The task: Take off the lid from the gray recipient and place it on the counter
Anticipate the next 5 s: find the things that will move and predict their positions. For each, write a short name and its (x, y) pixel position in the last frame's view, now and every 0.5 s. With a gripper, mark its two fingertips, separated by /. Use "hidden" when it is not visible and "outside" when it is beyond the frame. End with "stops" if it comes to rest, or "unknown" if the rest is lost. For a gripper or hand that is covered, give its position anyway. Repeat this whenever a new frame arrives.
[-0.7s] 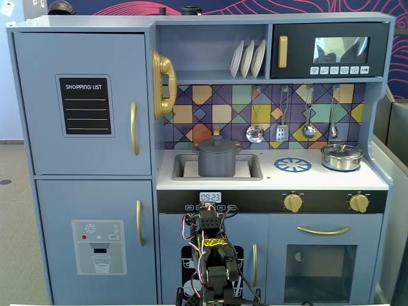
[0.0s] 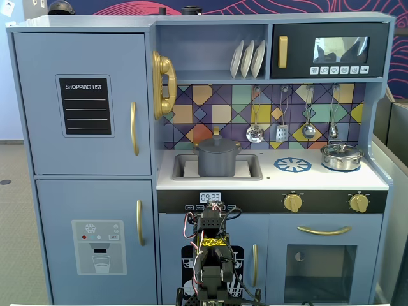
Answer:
gray pot lid: (217, 145) (217, 145) (217, 145) (217, 145) (217, 145) (217, 145) (219, 143) (235, 134) (268, 145) (281, 160) (285, 170)
black robot gripper: (214, 224)/(210, 224) (218, 196)/(210, 196) (222, 167)/(211, 167) (225, 144)/(211, 144) (223, 143)/(212, 143) (221, 141)/(213, 141) (222, 138)/(215, 138) (237, 131)/(231, 130) (270, 141)/(263, 141) (284, 156)/(278, 156) (288, 166)/(282, 166)

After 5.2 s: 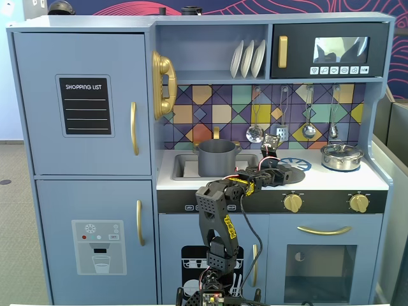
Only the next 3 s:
black robot gripper: (289, 170)/(282, 169) (294, 171)/(280, 168) (259, 163)/(246, 161) (217, 187)/(210, 187) (210, 214)/(205, 214) (212, 225)/(208, 225) (213, 224)/(209, 224)

